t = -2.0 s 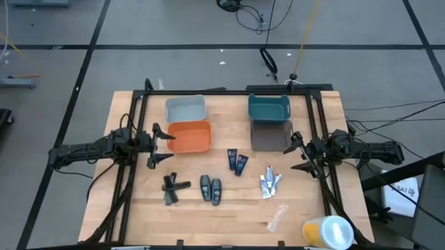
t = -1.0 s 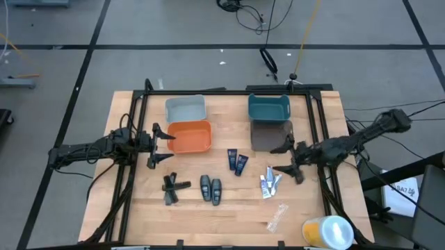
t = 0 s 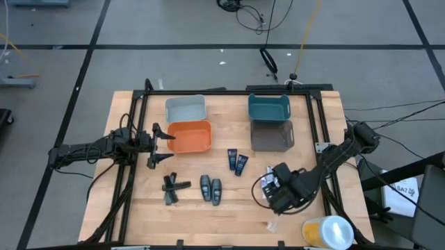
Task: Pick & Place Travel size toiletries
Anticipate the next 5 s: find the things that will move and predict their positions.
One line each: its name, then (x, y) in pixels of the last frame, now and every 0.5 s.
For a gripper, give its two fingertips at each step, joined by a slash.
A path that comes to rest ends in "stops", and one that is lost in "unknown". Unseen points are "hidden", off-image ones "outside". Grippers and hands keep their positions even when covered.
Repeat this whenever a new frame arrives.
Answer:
white and blue toothpaste tube: (275, 184) hidden hidden (275, 184) hidden hidden hidden (273, 181) (272, 178) (264, 181) (255, 184)
robot's right gripper: (274, 183)/(286, 177) (271, 186)/(282, 180) (273, 185)/(284, 179) (275, 181)/(286, 177) (275, 178)/(283, 175) (276, 179)/(282, 176) (277, 179)/(281, 177) (276, 179)/(279, 177) (273, 178)/(275, 176) (263, 183)/(264, 181) (249, 185)/(250, 182)

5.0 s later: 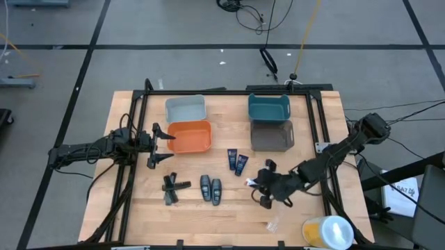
white and blue toothpaste tube: (255, 184) (264, 159) (274, 135) (280, 113) (280, 107) (275, 102) (268, 97) (268, 103) (265, 105) (261, 107) (254, 110)
robot's right gripper: (249, 185)/(250, 182) (253, 162)/(253, 160) (268, 130)/(269, 128) (276, 105)/(277, 104) (276, 102)/(277, 101) (270, 98)/(271, 97) (263, 94)/(264, 93) (263, 102)/(264, 101) (262, 102)/(264, 101) (261, 103)/(264, 99) (252, 107)/(255, 102)

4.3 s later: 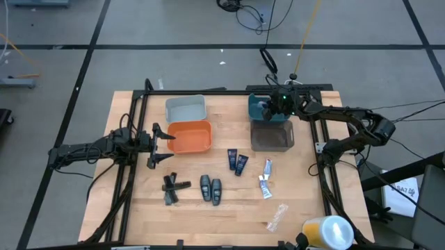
white and blue toothpaste tube: (264, 106) (257, 109) stops
robot's right gripper: (262, 103)/(265, 100) (257, 103)/(260, 99) (244, 131)/(245, 123) (247, 166)/(248, 155) (251, 173)/(251, 163) (251, 173)/(251, 162) (251, 173)/(251, 162) (251, 173)/(251, 162) (256, 174)/(259, 163) (263, 177)/(269, 171) (265, 169)/(272, 164)

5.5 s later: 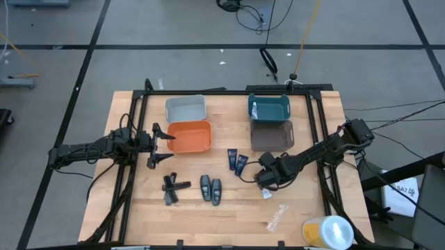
robot's right gripper: (264, 171)/(271, 165) (271, 172)/(277, 167) (264, 170)/(270, 165) (265, 171)/(271, 166) (267, 171)/(270, 168) (267, 170)/(270, 168) (266, 167)/(268, 164) (261, 171)/(263, 168) (255, 174)/(256, 171) (255, 173)/(256, 170) (255, 170)/(256, 168)

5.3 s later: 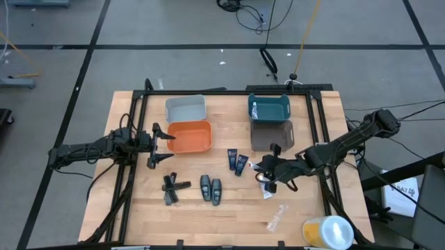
white and blue toothpaste tube: (257, 168) (256, 164) (255, 160) (257, 124) (265, 99) (274, 102) (274, 105) (268, 111) stops
robot's right gripper: (254, 168)/(254, 165) (254, 166)/(254, 163) (252, 159)/(253, 156) (254, 122)/(255, 120) (263, 99)/(264, 97) (271, 102)/(272, 101) (271, 104)/(273, 103) (269, 104)/(273, 101) (255, 109)/(258, 105) (245, 147)/(246, 141) (253, 180)/(254, 171)

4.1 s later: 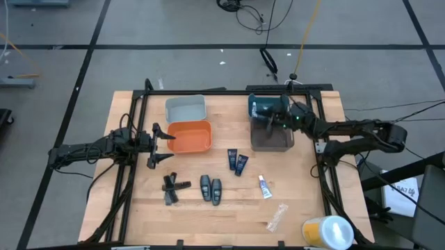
robot's right gripper: (252, 115)/(254, 110) (246, 153)/(247, 146) (254, 186)/(254, 176) (261, 193)/(264, 186) (261, 188)/(265, 181) (258, 188)/(261, 181) stops

